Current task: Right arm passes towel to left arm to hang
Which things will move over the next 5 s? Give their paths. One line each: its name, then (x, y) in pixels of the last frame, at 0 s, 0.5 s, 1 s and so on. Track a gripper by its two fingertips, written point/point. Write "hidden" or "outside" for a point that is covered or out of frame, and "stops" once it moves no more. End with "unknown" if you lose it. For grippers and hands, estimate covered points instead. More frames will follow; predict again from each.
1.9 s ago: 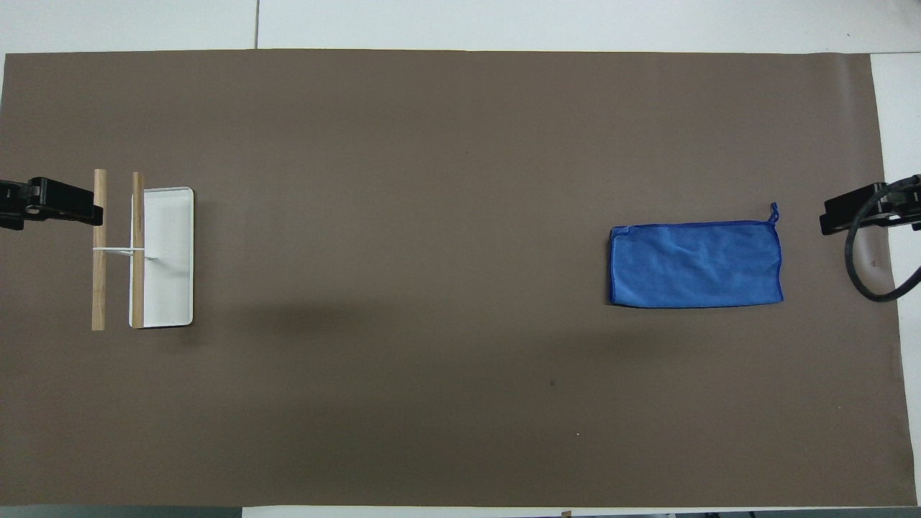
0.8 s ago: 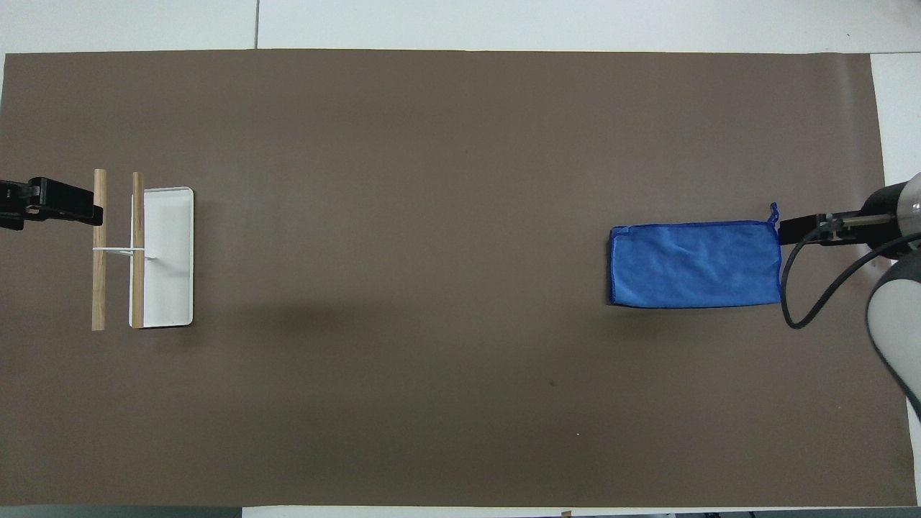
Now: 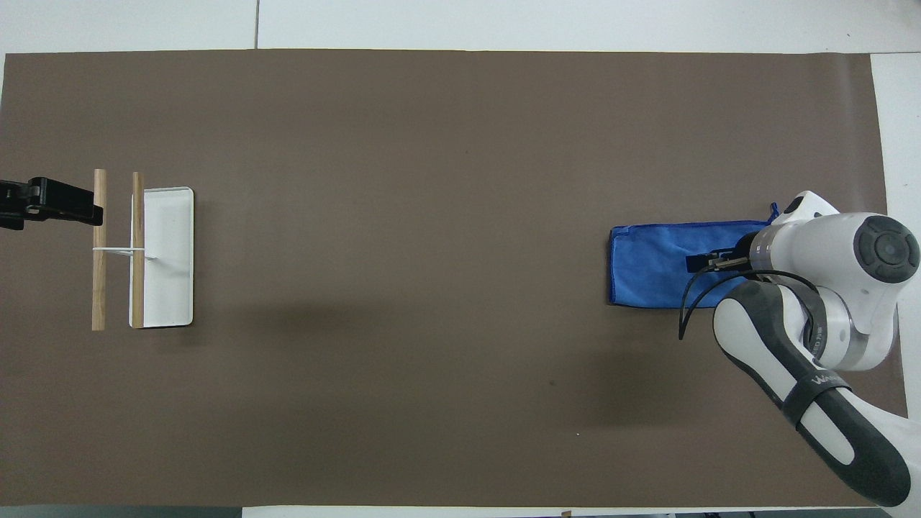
blue towel: (696, 265) (696, 265) (692, 262) (660, 252) (591, 214) (491, 174) (376, 157) (323, 159) (294, 183) stops
left gripper: (102, 214)/(98, 219) (102, 214)/(98, 219) (102, 214)/(98, 219) (102, 214)/(98, 219) (102, 214)/(98, 219) (103, 214)/(98, 219) (124, 213)/(110, 224) (223, 202)/(176, 253) (255, 180)/(243, 267) (255, 178)/(259, 258) (250, 175)/(249, 253)
right gripper: (688, 263)/(711, 266) (693, 268)/(726, 268) (703, 264)/(715, 266) (681, 238)/(687, 243) (607, 188)/(609, 195) (506, 139)/(506, 147) (398, 130)/(396, 139) (350, 133)/(347, 142) (310, 162)/(307, 171) stops

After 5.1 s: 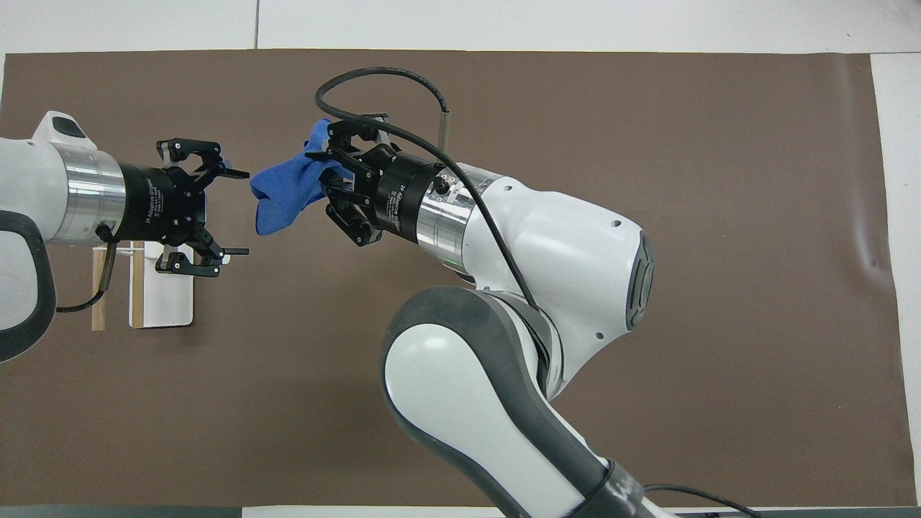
blue towel: (294, 181) (294, 181) (294, 181) (295, 183) (294, 183) (290, 190) (282, 209) (228, 232) (124, 206) (110, 216) (109, 223)
left gripper: (249, 174)/(247, 252) (260, 177)/(266, 251) (281, 167)/(294, 240) (305, 174)/(316, 226) (300, 189)/(303, 202) (281, 189)/(281, 199) (233, 193)/(232, 200) (162, 207)/(160, 214) (63, 202)/(62, 210) (25, 215)/(24, 222) (16, 223)/(15, 230)
right gripper: (311, 161)/(308, 170) (311, 161)/(308, 170) (311, 161)/(308, 170) (311, 161)/(308, 170) (311, 161)/(308, 170) (324, 150)/(328, 171) (374, 111)/(400, 174) (497, 129)/(528, 169) (592, 171)/(610, 177) (699, 180)/(708, 190) (791, 199)/(796, 205)

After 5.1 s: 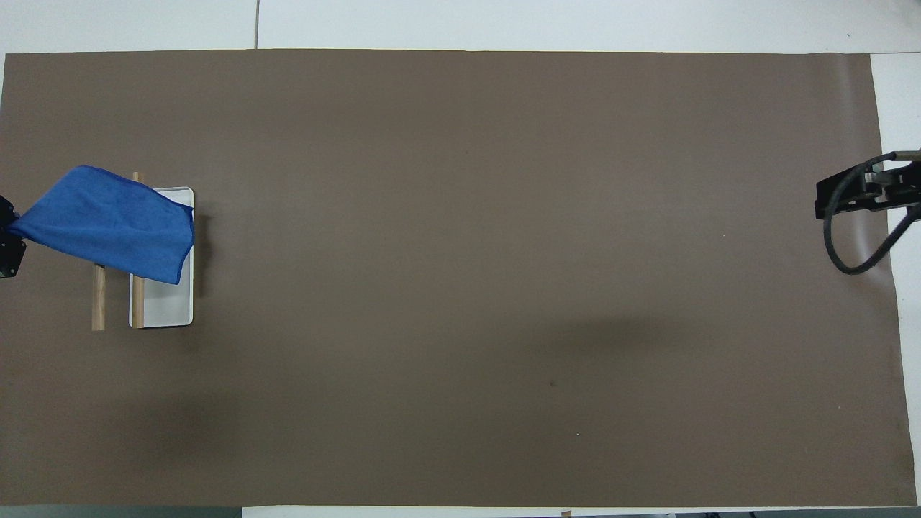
blue towel: (111, 224) (126, 226) (137, 227) stops
left gripper: (17, 224)/(16, 232) (9, 190)/(13, 232) (28, 144)/(29, 213) (79, 124)/(75, 173) (109, 142)/(108, 151) (84, 189)/(80, 194) (80, 220)/(76, 223) stops
right gripper: (816, 206)/(820, 210) (823, 209)/(826, 214) (817, 211)/(820, 216) (820, 213)/(823, 219) (823, 219)/(826, 225) (818, 229)/(822, 235) stops

